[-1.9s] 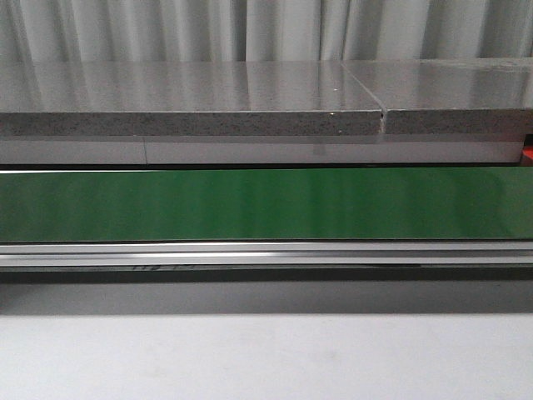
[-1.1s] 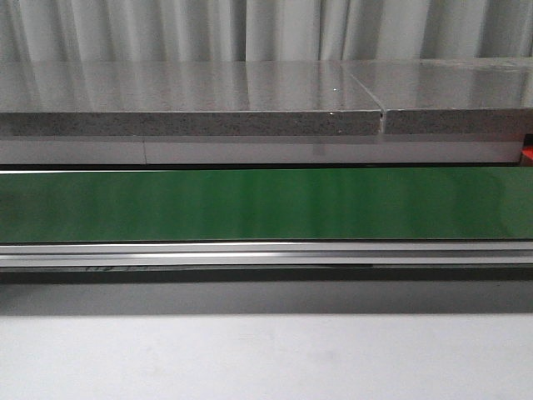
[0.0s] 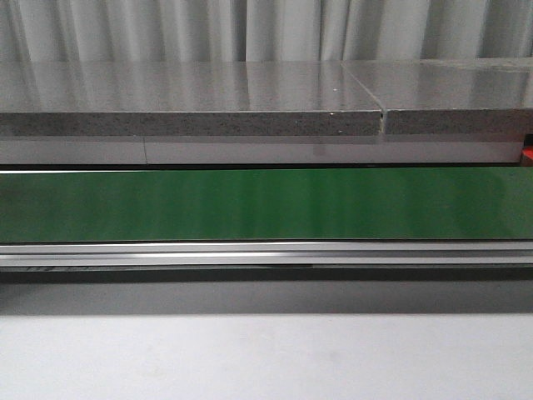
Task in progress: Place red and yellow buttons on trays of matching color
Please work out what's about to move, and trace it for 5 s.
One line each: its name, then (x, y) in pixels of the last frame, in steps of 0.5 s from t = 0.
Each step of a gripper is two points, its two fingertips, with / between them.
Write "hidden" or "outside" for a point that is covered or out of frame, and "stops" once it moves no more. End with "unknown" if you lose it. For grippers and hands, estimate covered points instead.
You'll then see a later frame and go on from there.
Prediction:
yellow mushroom push button: hidden hidden (3, 160) (15, 159) (35, 159) (60, 159) (83, 159) (105, 159) (129, 158) (152, 158) (177, 158)

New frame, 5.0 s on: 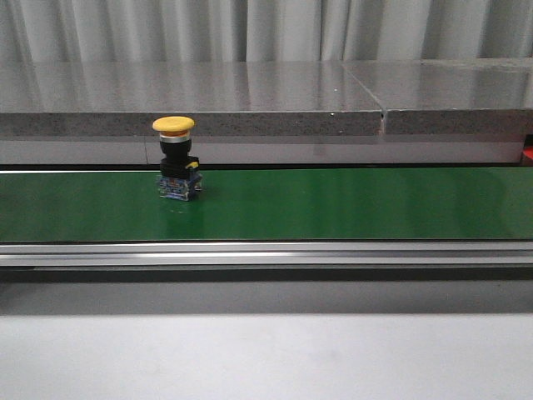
yellow mushroom push button: (177, 158) (201, 158) (226, 158) (251, 158) (276, 157) (300, 157) (324, 157) (347, 157) (369, 156) (395, 156) (416, 155)
red mushroom push button: hidden (1, 172) (19, 169) (38, 167) (57, 165) (81, 165) (106, 164) (129, 164) (152, 164) (179, 163) (205, 163)
robot's right gripper: outside outside outside outside outside outside outside outside (506, 15)/outside (393, 88)/(447, 90) (395, 133)/(424, 130)

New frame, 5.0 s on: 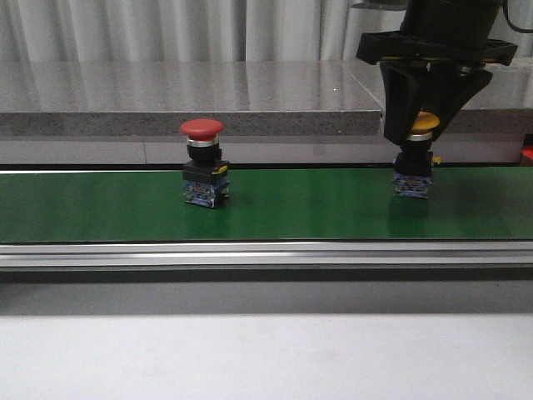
yellow mushroom push button: (416, 155) (468, 92) hidden hidden hidden hidden hidden hidden hidden hidden hidden
red mushroom push button: (205, 163) (232, 163) (257, 162) (281, 162) (309, 162) (332, 162) (357, 162) (386, 161) (413, 161) (443, 155) (488, 138)
robot's right gripper: (395, 133)/(424, 130) (439, 66)/(473, 67) outside outside outside outside outside outside (528, 53)/outside (442, 105)/(497, 102) (435, 151)/(461, 147)

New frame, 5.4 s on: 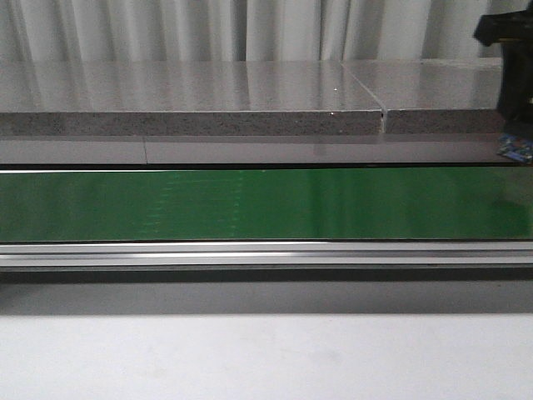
robot's right gripper: (504, 111)/outside outside outside outside outside outside outside stops

